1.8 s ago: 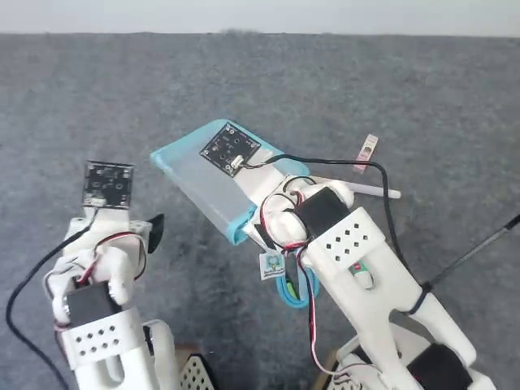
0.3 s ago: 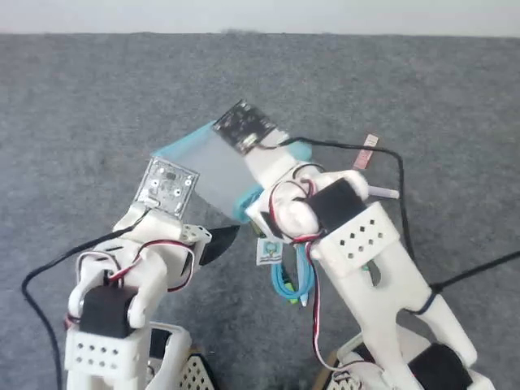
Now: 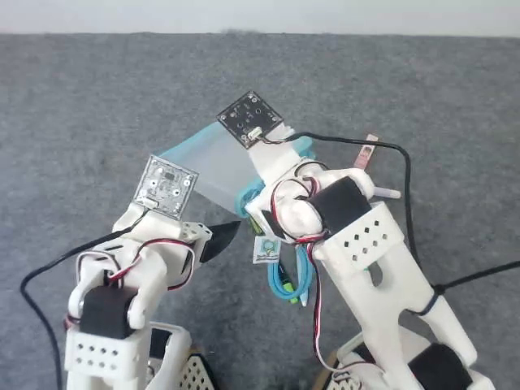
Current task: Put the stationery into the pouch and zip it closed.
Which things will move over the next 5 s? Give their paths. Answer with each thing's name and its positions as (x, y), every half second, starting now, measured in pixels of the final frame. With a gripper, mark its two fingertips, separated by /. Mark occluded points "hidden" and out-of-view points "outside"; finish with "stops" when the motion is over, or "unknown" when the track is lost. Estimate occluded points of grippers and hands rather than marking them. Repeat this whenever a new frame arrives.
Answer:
blue mesh zipper pouch: (233, 165) (227, 169) (221, 164) (233, 161) (236, 159) (232, 158) (229, 158) (225, 164) (222, 171) stops
left gripper: (241, 221)/(180, 197) (233, 219)/(184, 197) (227, 205)/(169, 190) (214, 197)/(153, 189) (223, 203)/(161, 189) (229, 204)/(168, 189) (224, 199)/(163, 188) (215, 197)/(155, 189) (182, 188)/(123, 186) (143, 175)/(84, 173) (139, 166)/(78, 161)
right gripper: (260, 198)/(266, 193) (245, 206)/(251, 202) (249, 212)/(255, 207) (260, 209)/(266, 204) (261, 205)/(267, 200) (253, 208)/(259, 203) (251, 223)/(258, 216) (254, 230)/(270, 215) (239, 240)/(266, 214) (217, 266)/(242, 242) (219, 273)/(240, 253)

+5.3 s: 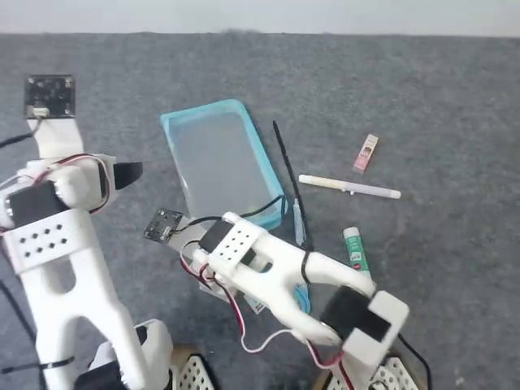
blue mesh zipper pouch: (222, 171) (222, 171) (232, 171) (242, 170) (243, 173) (242, 170) (238, 171) (233, 163) (238, 173) (237, 173) (233, 168)
left gripper: (143, 163)/(82, 159) (143, 163)/(82, 159) (185, 185)/(122, 169) (226, 206)/(162, 178) (234, 212)/(169, 181) (236, 212)/(171, 182) (240, 212)/(177, 183) (224, 206)/(164, 181) (219, 207)/(158, 180) (221, 208)/(163, 182) (223, 208)/(170, 185)
right gripper: (223, 271)/(239, 257) (219, 253)/(226, 248) (237, 242)/(244, 236) (255, 231)/(262, 225) (253, 223)/(260, 217) (253, 213)/(260, 207) (247, 215)/(254, 209) (254, 214)/(260, 208) (251, 216)/(258, 210) (249, 216)/(255, 211) (247, 217)/(254, 211)

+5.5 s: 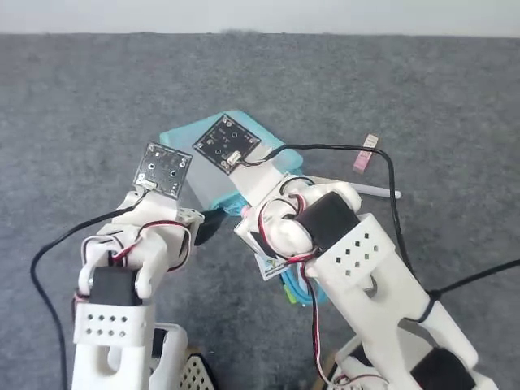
blue mesh zipper pouch: (230, 164) (249, 170) (268, 175) (255, 168) (235, 160) (230, 163) (230, 163) (231, 160) (233, 157) (237, 161) (243, 170)
left gripper: (225, 208)/(177, 187) (213, 199)/(183, 188) (200, 191)/(189, 189) (189, 190)/(184, 189) (174, 188)/(169, 187) (167, 186)/(161, 186) (167, 186)/(161, 186) (167, 186)/(161, 186) (167, 185)/(161, 186) (176, 189)/(160, 190) (190, 197)/(158, 197)
right gripper: (245, 217)/(252, 211) (246, 219)/(252, 213) (246, 221)/(253, 216) (284, 214)/(290, 209) (309, 208)/(315, 203) (271, 224)/(288, 206) (243, 226)/(276, 183) (230, 217)/(266, 171) (228, 202)/(258, 169) (231, 202)/(254, 177) (237, 211)/(252, 192)

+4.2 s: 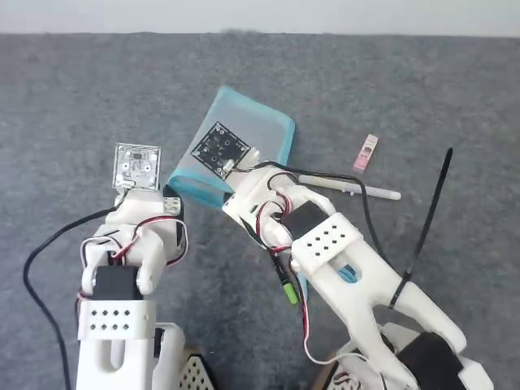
blue mesh zipper pouch: (233, 155) (239, 164) (246, 173) (249, 183) (248, 194) (214, 183) (189, 174) stops
green and white glue stick: (358, 258) (358, 258) (358, 258) (358, 258) (358, 258) hidden hidden hidden hidden hidden (272, 239)
pastel yellow and lilac pen: (349, 187) (349, 187) (349, 187) (349, 188) (350, 196) (350, 202) stops
left gripper: (167, 184)/(161, 186) (182, 193)/(159, 193) (196, 201)/(158, 199) (201, 205)/(156, 200) (192, 206)/(167, 200) (156, 195)/(148, 192) (133, 186)/(127, 185) stops
right gripper: (227, 196)/(254, 167) (233, 206)/(253, 183) (239, 215)/(252, 199) (243, 223)/(251, 212) (234, 236)/(244, 221) (249, 233)/(265, 213) (298, 231)/(318, 213) (331, 247)/(355, 237) (335, 251)/(357, 243) (313, 244)/(328, 234) (263, 244)/(274, 233)

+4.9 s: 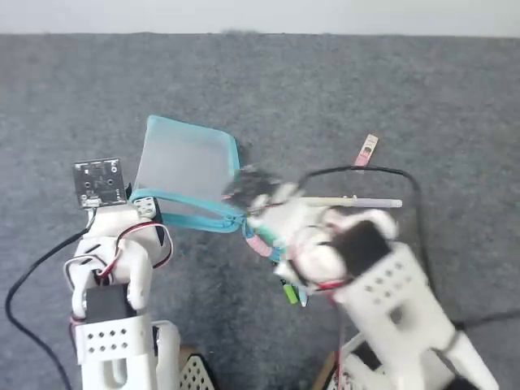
blue mesh zipper pouch: (189, 176) (189, 174) (187, 164) (197, 161) (207, 168) (210, 171) (210, 171) (210, 171) (210, 171) (210, 171) (205, 172)
green and white glue stick: (272, 239) hidden hidden hidden (195, 145) (195, 140) (196, 135) stops
pastel yellow and lilac pen: (350, 202) (350, 202) (350, 202) (350, 202) (350, 202) (350, 202) (352, 199) (362, 185) (370, 182) (370, 182) (353, 184)
left gripper: (134, 188)/(128, 186) (135, 189)/(130, 187) (154, 194)/(147, 193) (171, 197)/(162, 197) (167, 196)/(160, 195) (162, 195)/(156, 193) (162, 195)/(156, 193) (162, 195)/(156, 193) (162, 195)/(156, 193) (162, 195)/(156, 193) (155, 194)/(148, 193)
right gripper: (273, 249)/(284, 237) (224, 225)/(234, 215) (202, 188)/(214, 176) (208, 158)/(228, 144) (291, 152)/(318, 142) (358, 166)/(375, 179) (377, 184)/(376, 220) (379, 184)/(372, 207) (379, 184)/(371, 202) (380, 194)/(373, 206) (369, 196)/(363, 204)

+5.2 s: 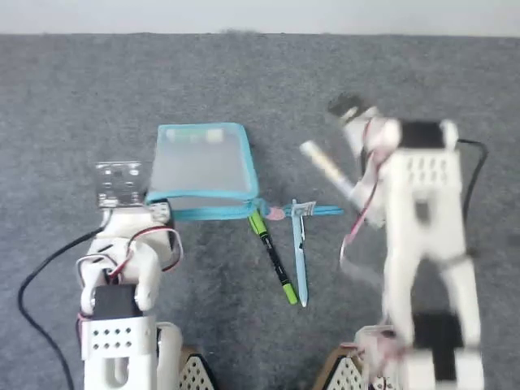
blue mesh zipper pouch: (202, 172) (191, 173) stops
pastel yellow and lilac pen: (344, 185) (285, 210) (245, 243) (262, 242) (279, 241) (288, 243) (282, 241) (292, 240) (276, 234) (260, 228) (245, 223)
left gripper: (151, 194)/(145, 193) (136, 191)/(131, 189) (136, 191)/(131, 189) (139, 191)/(133, 189) (141, 190)/(135, 189) stops
right gripper: (364, 195)/(357, 203) (313, 219)/(307, 227) (275, 249)/(271, 258) (286, 247)/(281, 256) (297, 245)/(291, 253) (311, 250)/(305, 259) (295, 243)/(289, 252) (296, 236)/(290, 245) (279, 231)/(273, 240) (263, 225)/(257, 234) (251, 222)/(245, 231)

